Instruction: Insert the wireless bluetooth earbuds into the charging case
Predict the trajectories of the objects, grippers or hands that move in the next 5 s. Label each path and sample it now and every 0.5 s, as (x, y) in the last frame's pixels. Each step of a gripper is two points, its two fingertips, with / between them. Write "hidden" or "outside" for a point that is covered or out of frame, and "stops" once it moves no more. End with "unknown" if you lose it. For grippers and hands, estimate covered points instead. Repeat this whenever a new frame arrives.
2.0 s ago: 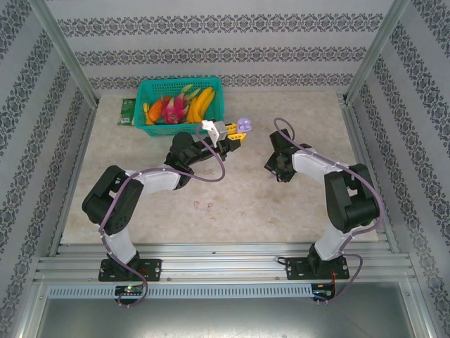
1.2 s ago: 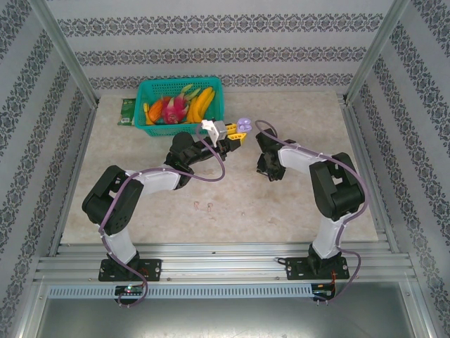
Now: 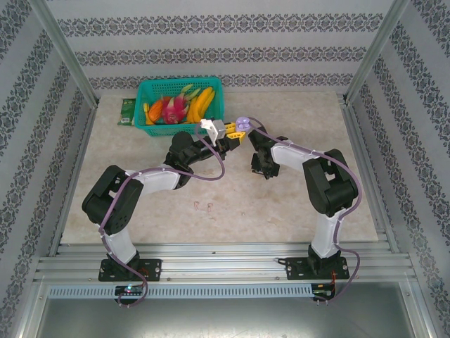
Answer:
purple charging case: (243, 124) (243, 124) (243, 124) (243, 125) (248, 124) (252, 124) (254, 122) (254, 121) stops
robot's left gripper: (242, 128)/(244, 132) (242, 128)/(244, 132) (242, 128)/(244, 132) (242, 129)/(244, 133) (248, 132)/(249, 136) (254, 128)/(256, 132) (254, 125)/(256, 129) stops
robot's right gripper: (259, 171)/(266, 173) (263, 174)/(267, 176) (269, 173)/(273, 174) (279, 153)/(284, 155) (275, 126)/(280, 128) (266, 114)/(271, 114) (264, 116)/(268, 117) (263, 115)/(267, 115) (262, 115)/(266, 116) (261, 116)/(264, 117) (258, 117)/(263, 117)

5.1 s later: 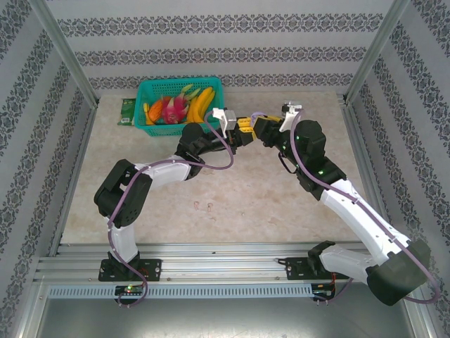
purple charging case: (256, 119) (256, 119) (256, 119) (257, 126) (258, 135) (259, 136) (260, 138) (259, 143) (257, 152) hidden (257, 152)
purple earbud: hidden hidden (256, 122) (257, 128) (259, 137) hidden hidden hidden hidden hidden hidden
robot's left gripper: (258, 124)/(259, 128) (257, 124)/(259, 128) (257, 124)/(259, 128) (256, 128)/(257, 132) (256, 142)/(257, 146) (256, 144)/(257, 148) (257, 144)/(258, 147) (262, 140)/(264, 140) (257, 155)/(260, 153) (252, 157)/(262, 150) (230, 156)/(244, 150)
robot's right gripper: (256, 119)/(263, 118) (256, 120)/(269, 120) (259, 117)/(276, 119) (275, 110)/(290, 117) (266, 108)/(270, 110) (252, 127)/(255, 128) (261, 133)/(266, 135) (279, 152)/(285, 156) (276, 153)/(285, 158) (274, 152)/(287, 160) (265, 156)/(279, 163)

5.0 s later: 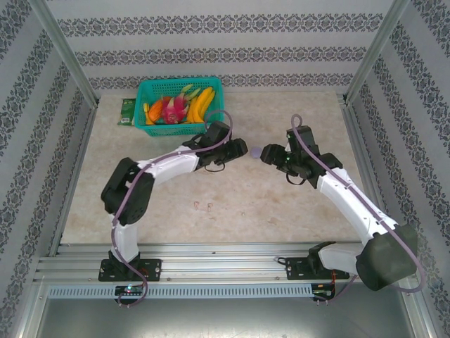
pink charging case: hidden hidden (176, 168) (176, 168) (176, 168) (198, 173) (234, 182) (270, 191) (267, 191) hidden hidden
robot's left gripper: (230, 156)/(244, 150) (171, 154)/(194, 148) (163, 164)/(185, 159) (167, 170)/(185, 165) (168, 169)/(179, 167) (182, 170)/(192, 168) (223, 172)/(233, 170) (233, 177)/(246, 176) (221, 140)/(247, 139) (187, 141)/(213, 138) (187, 145)/(212, 143)
robot's right gripper: (265, 155)/(279, 162) (256, 160)/(279, 167) (255, 164)/(277, 172) (256, 162)/(277, 171) (256, 164)/(277, 172) (258, 166)/(280, 175) (265, 172)/(287, 182) (271, 174)/(293, 185) (275, 181)/(296, 193) (263, 190)/(285, 200) (256, 180)/(278, 186)

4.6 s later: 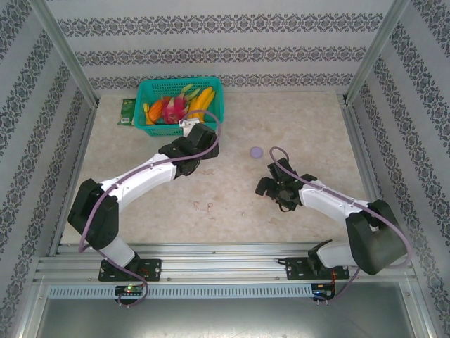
pink charging case: hidden hidden (266, 190) (266, 190) hidden hidden hidden hidden hidden (255, 158) (252, 156)
robot's left gripper: (185, 145)/(210, 142) (187, 145)/(213, 142) (188, 145)/(214, 142) (190, 146)/(215, 143) (189, 150)/(215, 147) (191, 152)/(216, 150) (191, 158)/(216, 156) (197, 167)/(220, 164) (213, 164)/(231, 162) (228, 168)/(241, 165) (235, 162)/(245, 159)
robot's right gripper: (262, 190)/(283, 201) (254, 179)/(276, 184) (251, 187)/(272, 190) (254, 191)/(275, 194) (257, 191)/(275, 194) (257, 190)/(272, 193) (259, 189)/(270, 192) (260, 176)/(270, 180) (257, 160)/(266, 167) (253, 153)/(261, 162) (249, 150)/(255, 159)

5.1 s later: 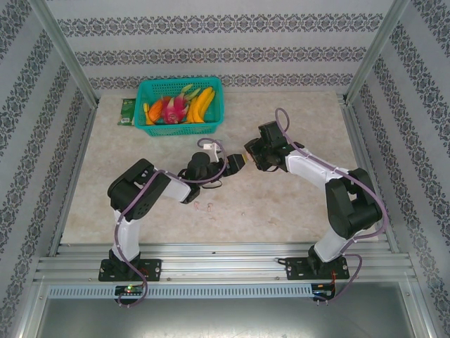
pink charging case: (251, 156) hidden hidden hidden (245, 154) (243, 151) (242, 156) stops
robot's left gripper: (236, 161)/(245, 158) (240, 159)/(247, 156) (243, 158)/(248, 156) (245, 156)/(247, 155) (245, 158)/(247, 157) (243, 155)/(244, 155) (242, 161)/(243, 162) stops
robot's right gripper: (248, 150)/(254, 159) (244, 149)/(249, 159) (242, 150)/(247, 159) (241, 148)/(247, 159) (258, 132)/(269, 149) (258, 158)/(274, 163) (248, 157)/(263, 160) (248, 157)/(262, 160) (253, 157)/(265, 160) (250, 159)/(257, 161) (248, 159)/(254, 160)

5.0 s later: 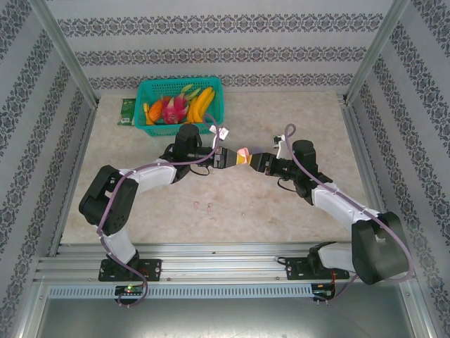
pink charging case: (243, 155) (243, 155) (243, 154) (245, 154) (247, 153) (242, 151) (238, 150) (234, 148) stops
robot's left gripper: (243, 160)/(244, 160) (243, 160)/(244, 160) (243, 159)/(245, 159) (243, 159)/(246, 160) (233, 152)/(242, 154) (222, 142)/(233, 149) (223, 153)/(230, 158) (226, 156)/(231, 160) (227, 157)/(231, 159) stops
robot's right gripper: (248, 159)/(254, 160) (247, 158)/(252, 159) (247, 157)/(249, 157) (248, 157)/(248, 158) (253, 156)/(253, 156) (250, 151)/(250, 151) (243, 149)/(244, 149) (237, 149)/(237, 149) stops

